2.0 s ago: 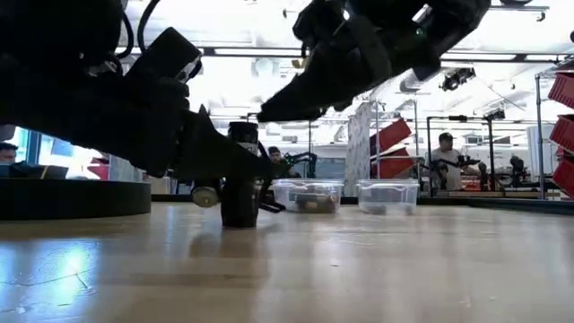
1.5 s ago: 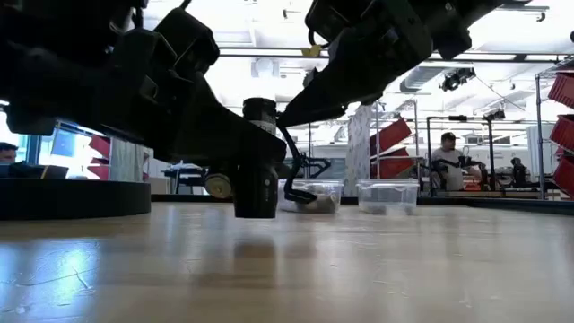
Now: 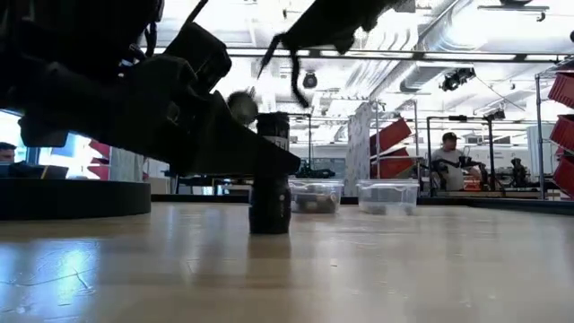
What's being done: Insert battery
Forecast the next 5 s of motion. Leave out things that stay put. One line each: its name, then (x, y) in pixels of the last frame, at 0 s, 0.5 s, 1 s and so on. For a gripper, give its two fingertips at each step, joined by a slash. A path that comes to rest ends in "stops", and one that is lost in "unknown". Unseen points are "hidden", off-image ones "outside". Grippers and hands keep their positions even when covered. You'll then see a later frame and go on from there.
flashlight tail cap with strap: (242, 108) (344, 179) (378, 214) (385, 213) (392, 213) stops
right gripper: (281, 39)/(286, 45) (356, 86)/(361, 90) (390, 123)/(396, 127) (395, 147)/(388, 143) (400, 171)/(380, 159) (404, 189)/(375, 174) (405, 196)/(374, 187) (405, 204)/(373, 200) (390, 175)/(367, 164) (383, 198)/(391, 193) (373, 213)/(394, 211)

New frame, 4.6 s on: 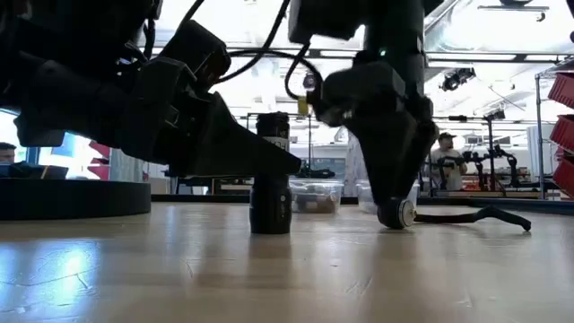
right gripper: (382, 205)/(397, 203) (371, 214)/(393, 213) (379, 219)/(395, 216) (382, 227)/(404, 222) (376, 227)/(404, 222) (374, 227)/(401, 222) (372, 226)/(398, 221) (370, 224)/(396, 221) (374, 225)/(396, 221) stops

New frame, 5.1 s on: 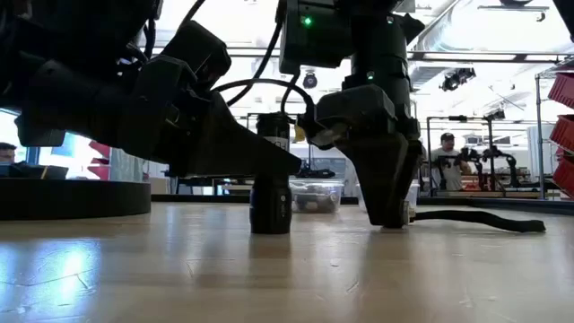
black flashlight body: (271, 174) (271, 174) (271, 174) (271, 174) (271, 174) (271, 174) (271, 174) (271, 174) (271, 174) (281, 174) (301, 174)
flashlight tail cap with strap: (393, 213) (396, 213) (414, 214) (412, 214) (412, 214) (412, 214) (411, 214) (410, 214) (408, 214) (369, 165) (313, 98)
left gripper: (301, 165)/(285, 167) (301, 165)/(285, 167) (301, 165)/(285, 167) (301, 165)/(285, 167) (301, 165)/(285, 167) (301, 165)/(285, 167) (301, 165)/(285, 167) (301, 165)/(285, 167) (301, 165)/(285, 167) (311, 165)/(295, 167) (332, 164)/(315, 166)
right gripper: (377, 224)/(395, 222) (378, 223)/(395, 221) (384, 217)/(388, 214) (376, 189)/(360, 187) (414, 202)/(385, 193) (418, 218)/(385, 206) (422, 230)/(391, 219) (418, 229)/(392, 219) (414, 229)/(393, 220) (368, 172)/(361, 171) (304, 95)/(316, 103)

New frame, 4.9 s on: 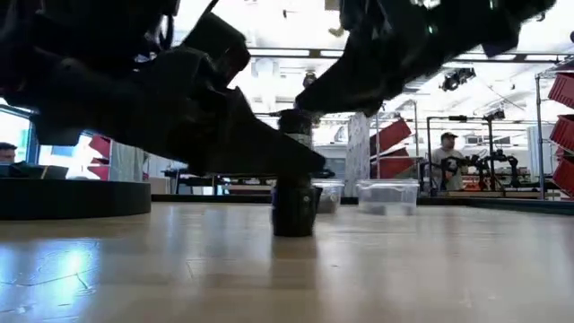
black flashlight body: (294, 174) (327, 175) (336, 175) (336, 175) (336, 175) (336, 175) (337, 175) (338, 175) (340, 176) (336, 176) (333, 175)
flashlight tail cap with strap: (310, 103) (323, 82) (332, 84) (335, 96) (334, 103) (336, 103) (336, 105) (335, 108) (334, 110) stops
left gripper: (325, 164)/(308, 166) (358, 166)/(340, 168) (367, 166)/(348, 168) (368, 166)/(349, 168) (369, 166)/(350, 168) (369, 166)/(350, 168) (369, 166)/(350, 167) (370, 164)/(351, 166) (371, 163)/(352, 165) (368, 157)/(349, 159) (365, 151)/(346, 154)
right gripper: (302, 100)/(313, 109) (313, 77)/(329, 86) (322, 81)/(337, 90) (324, 94)/(341, 100) (322, 99)/(340, 105) (324, 100)/(341, 106) (324, 101)/(341, 107) (323, 104)/(340, 110) (321, 107)/(339, 112) (320, 106)/(336, 111) (320, 105)/(333, 111)

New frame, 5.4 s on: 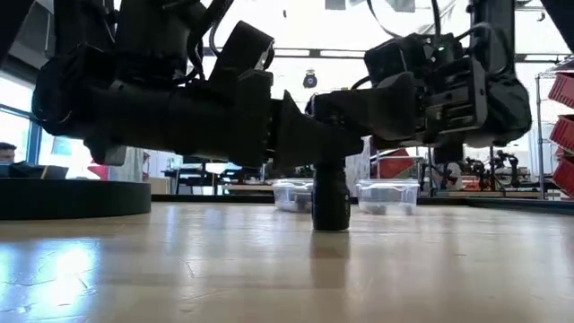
black flashlight body: (330, 175) (328, 175) (325, 175) (327, 176) (325, 176) (321, 175) (319, 175) (316, 176) (314, 176) (309, 177) (307, 176)
flashlight tail cap with strap: (328, 109) (327, 111) (321, 112) (326, 113) (324, 115) (319, 115) (317, 116) (316, 119) (313, 121) (309, 123) (306, 123)
left gripper: (362, 146)/(343, 150) (361, 149)/(342, 153) (359, 153)/(341, 156) (358, 160)/(339, 162) (356, 165)/(338, 166) (355, 167)/(336, 168) (353, 167)/(334, 169) (349, 169)/(330, 170) (346, 169)/(327, 171) (340, 170)/(322, 171) (337, 173)/(319, 173)
right gripper: (319, 105)/(331, 110) (319, 108)/(328, 112) (313, 109)/(323, 113) (318, 111)/(329, 115) (315, 112)/(327, 117) (310, 113)/(323, 117) (308, 113)/(321, 118) (306, 116)/(320, 121) (302, 116)/(317, 123) (297, 120)/(312, 125) (294, 121)/(309, 126)

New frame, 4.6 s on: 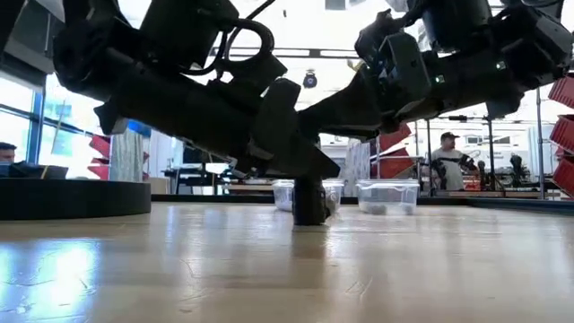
black flashlight body: (309, 177) (306, 176) (304, 176) (303, 176) (305, 177) (307, 176) (320, 175) stops
flashlight tail cap with strap: (308, 123) (306, 123) (304, 124) (303, 124) (305, 123) (306, 116) (317, 107) (320, 106) (320, 106) (319, 105) (314, 80)
left gripper: (339, 170)/(321, 171) (336, 173)/(318, 174) (333, 176)/(315, 176) (333, 177)/(315, 177) (337, 176)/(319, 176) (341, 174)/(321, 175) (357, 171)/(336, 172) stops
right gripper: (296, 120)/(311, 126) (294, 121)/(309, 126) (292, 122)/(306, 126) (293, 125)/(306, 128) (295, 131)/(313, 140) (330, 97)/(335, 112) (313, 86)/(320, 97) (307, 100)/(323, 104) (307, 108)/(326, 109) (306, 107)/(326, 109) (301, 78)/(320, 83)

